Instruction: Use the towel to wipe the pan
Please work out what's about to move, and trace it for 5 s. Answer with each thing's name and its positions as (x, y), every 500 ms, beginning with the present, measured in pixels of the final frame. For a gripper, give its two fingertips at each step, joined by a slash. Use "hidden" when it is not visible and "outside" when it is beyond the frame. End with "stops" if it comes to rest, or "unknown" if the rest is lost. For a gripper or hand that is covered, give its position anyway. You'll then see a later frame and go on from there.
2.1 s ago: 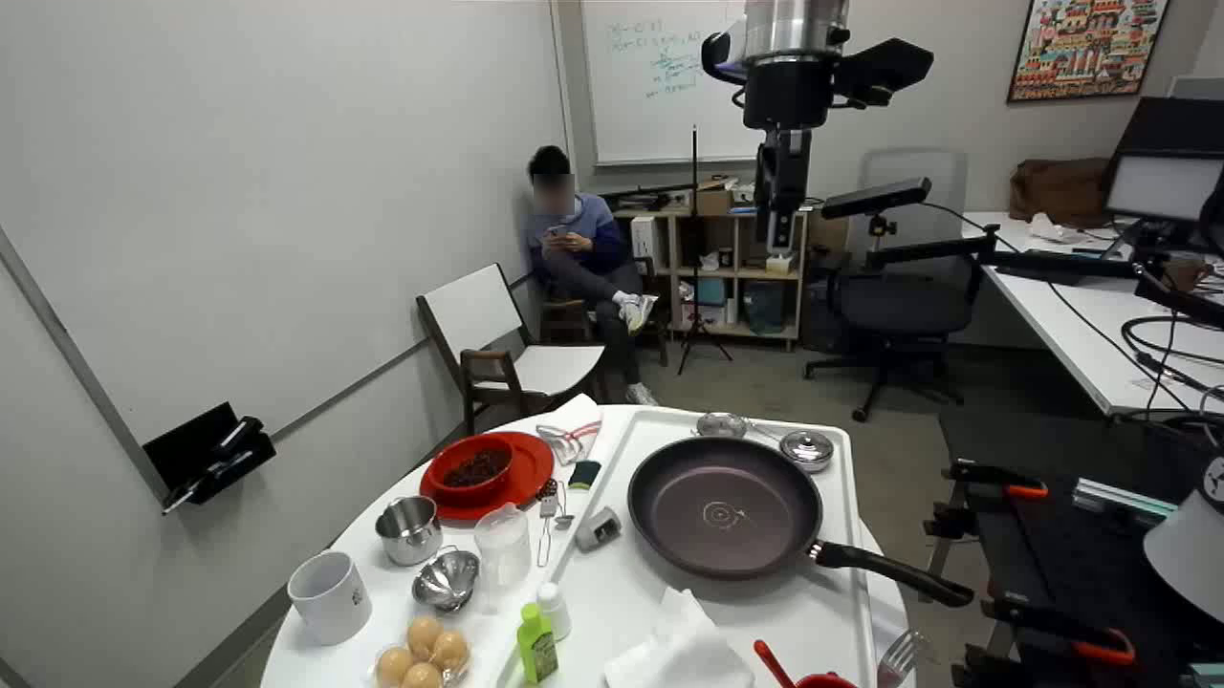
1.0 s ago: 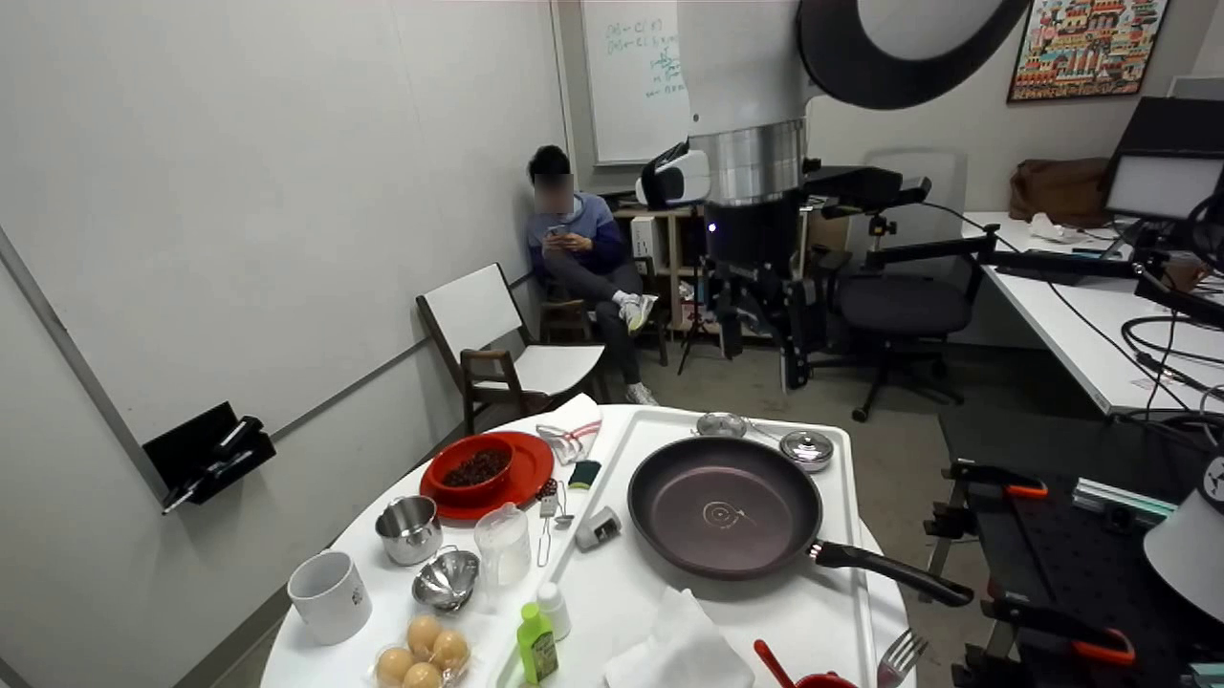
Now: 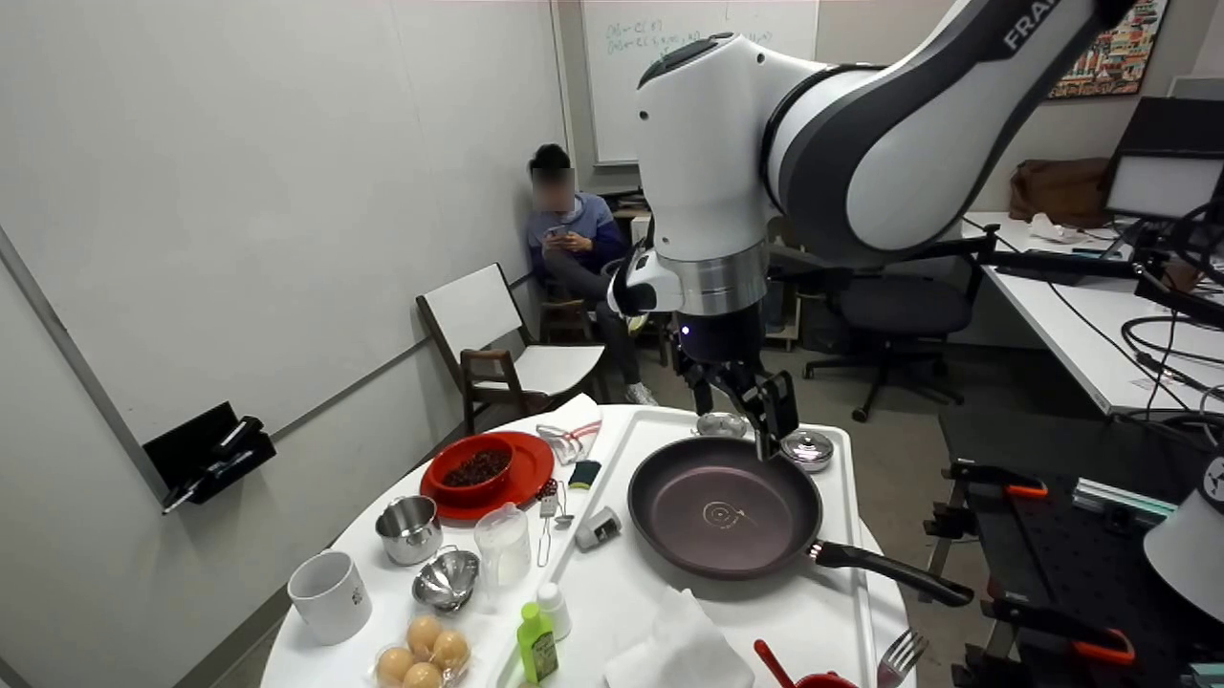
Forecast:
gripper: (702, 410)/(759, 452) (689, 438)/(750, 482) (658, 485)/(721, 531) (650, 541)/(714, 584) (639, 570)/(696, 615) (625, 571)/(684, 618) (636, 606)/(697, 653) (632, 656)/outside (624, 667)/outside (634, 682)/outside (633, 686)/outside

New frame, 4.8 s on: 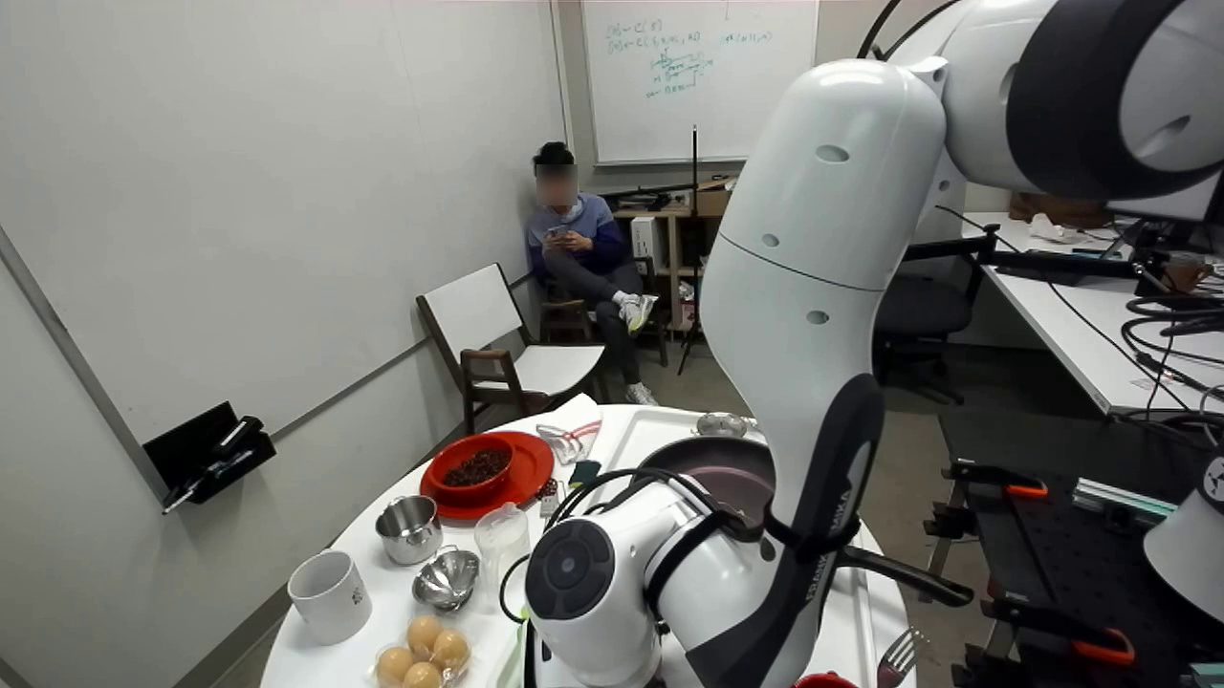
white towel: (677, 656) (677, 656) (675, 656) (660, 660) (628, 639) (624, 612) (625, 585) (608, 534) (637, 489) (669, 466) (683, 489)
gripper: (636, 685)/outside outside outside (612, 684)/outside (592, 622)/(600, 631) (611, 566)/(617, 575) (606, 571)/(612, 580) (571, 524)/(575, 534) (612, 477)/(614, 486) (647, 444)/(647, 452) (669, 468)/(667, 476)

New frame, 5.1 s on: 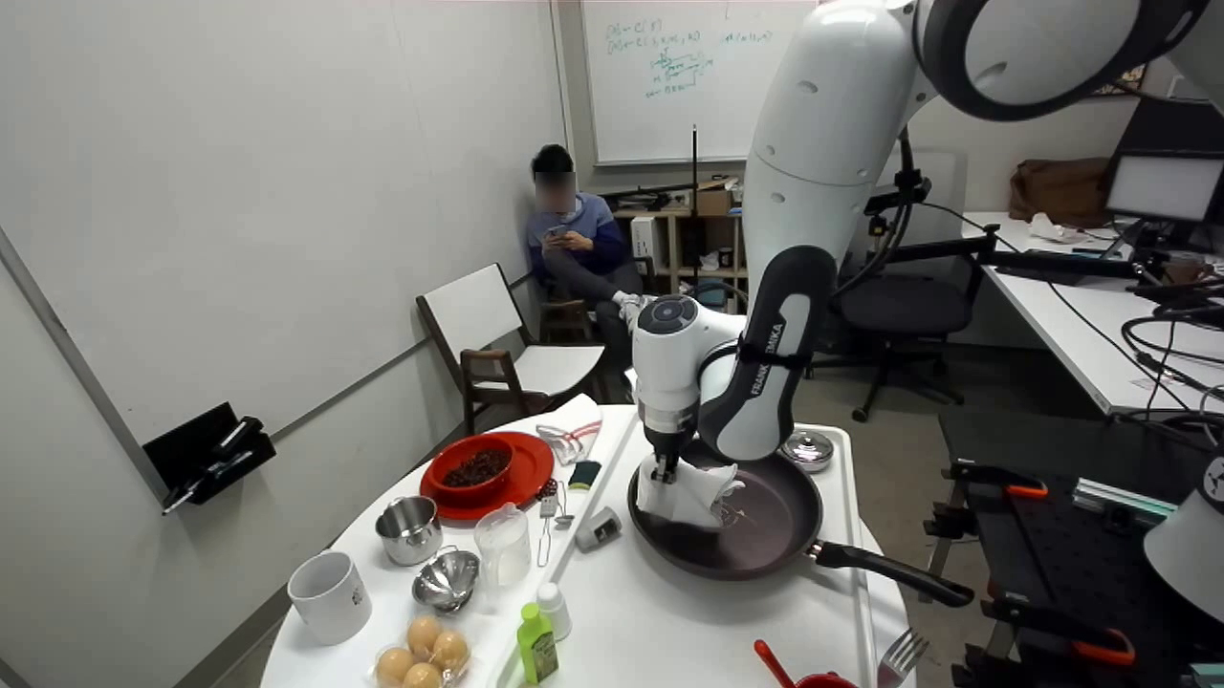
white towel: (685, 493) (672, 493) (665, 508) (667, 519) (689, 528) (718, 538) (745, 536) (757, 515) (760, 506) (761, 506) (769, 501)
gripper: (668, 470)/(666, 478) (654, 468)/(651, 475) (641, 490)/(639, 498) (642, 503)/(640, 511) (670, 510)/(670, 519) (690, 536)/(692, 546) (719, 532)/(721, 541) (736, 502)/(739, 511) (736, 482)/(738, 490) (737, 485)/(739, 493) (751, 488)/(753, 496)

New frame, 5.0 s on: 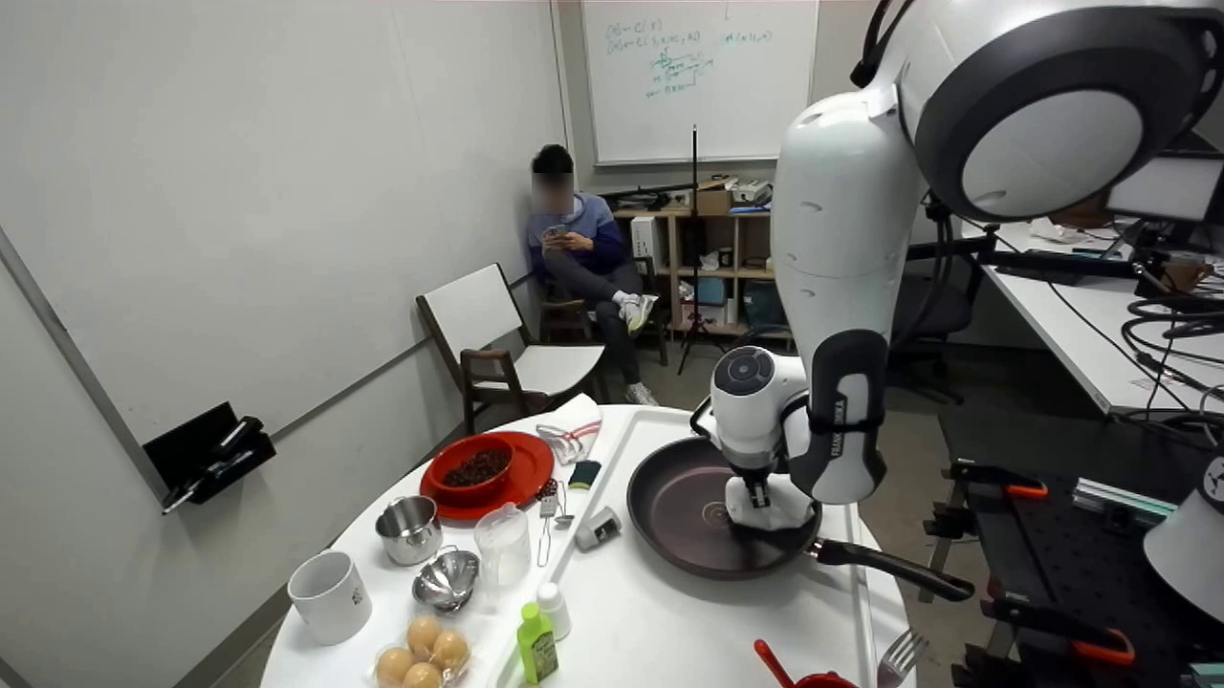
white towel: (769, 501) (759, 478) (745, 469) (730, 478) (717, 494) (727, 514) (736, 531) (725, 521) (702, 485) (713, 462) (738, 451)
green bottle: (537, 644) (537, 644) (537, 644) (537, 644) (537, 644) (537, 644) (537, 644) (537, 644) (537, 644) (537, 642) (534, 612)
small white bottle: (553, 612) (553, 612) (553, 612) (553, 612) (553, 612) (553, 612) (553, 612) (553, 612) (553, 612) (553, 610) (553, 587)
gripper: (751, 488)/(753, 496) (750, 460)/(751, 468) (728, 447)/(728, 455) (714, 465)/(714, 472) (698, 484)/(699, 492) (705, 505)/(707, 514) (720, 523)/(723, 532) (701, 524)/(704, 534) (680, 475)/(681, 483) (695, 448)/(695, 455) (722, 437)/(722, 444)

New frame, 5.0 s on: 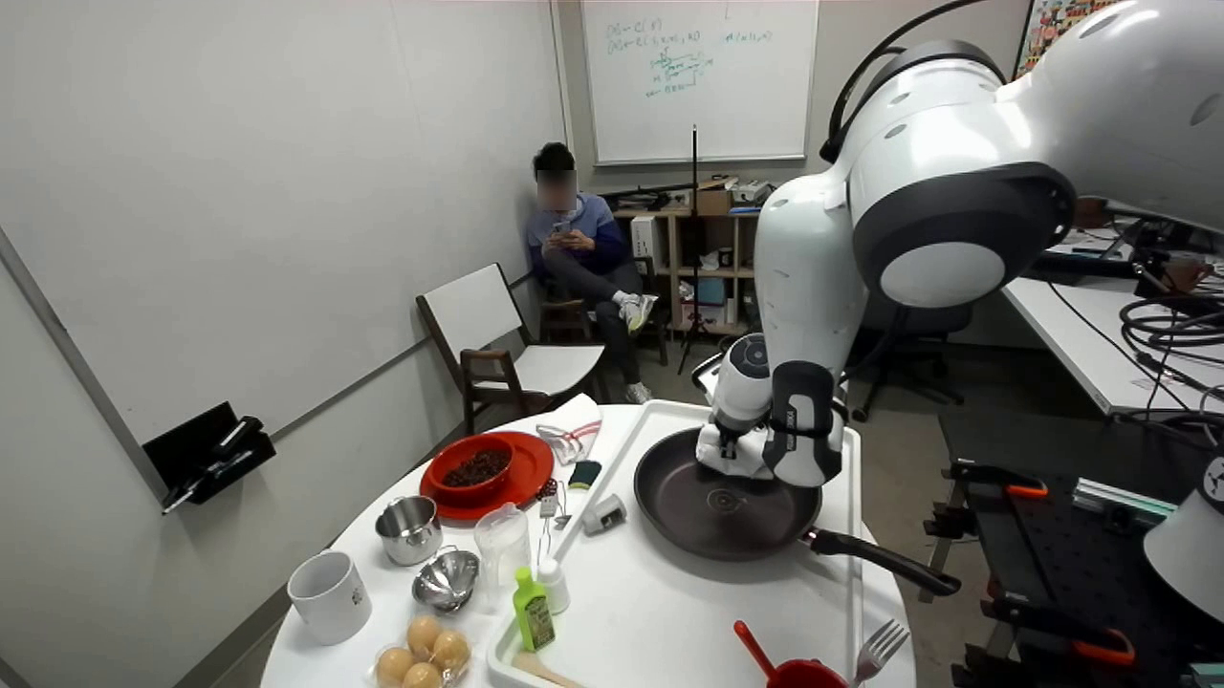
white towel: (738, 451) (735, 461) (719, 465) (702, 471) (696, 483) (695, 498) (715, 507) (737, 500) (755, 484) (773, 468) (773, 477)
gripper: (722, 437)/(722, 444) (720, 451)/(719, 458) (705, 456)/(705, 464) (680, 459)/(679, 466) (676, 473)/(676, 481) (673, 490)/(673, 498) (689, 499)/(690, 508) (724, 501)/(728, 509) (744, 473)/(747, 481) (758, 452)/(761, 459) (755, 458)/(758, 466)

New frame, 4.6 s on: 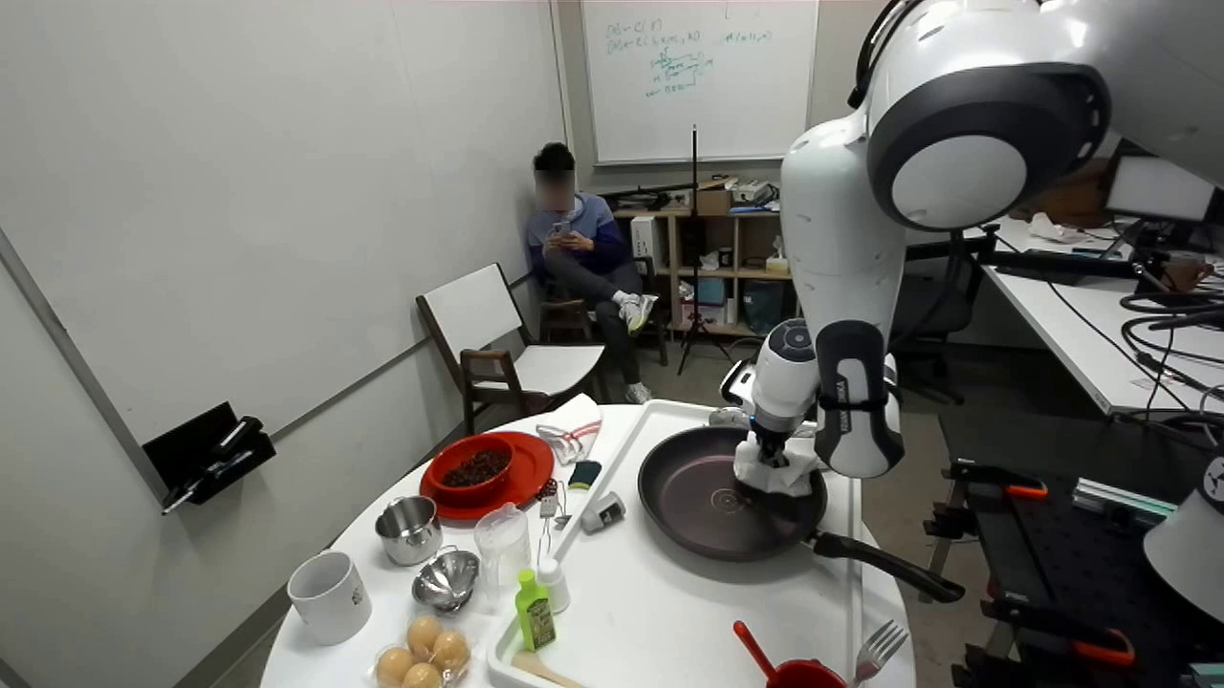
white towel: (777, 464) (772, 481) (767, 497) (762, 513) (745, 518) (725, 511) (705, 498) (687, 508) (670, 525) (677, 568) (682, 579)
gripper: (759, 451)/(761, 458) (753, 462)/(756, 470) (745, 480)/(749, 488) (740, 507)/(744, 515) (721, 526)/(727, 534) (681, 500)/(685, 509) (678, 485)/(681, 493) (652, 478)/(654, 487) (638, 502)/(641, 512) (649, 557)/(655, 568) (666, 536)/(679, 565)

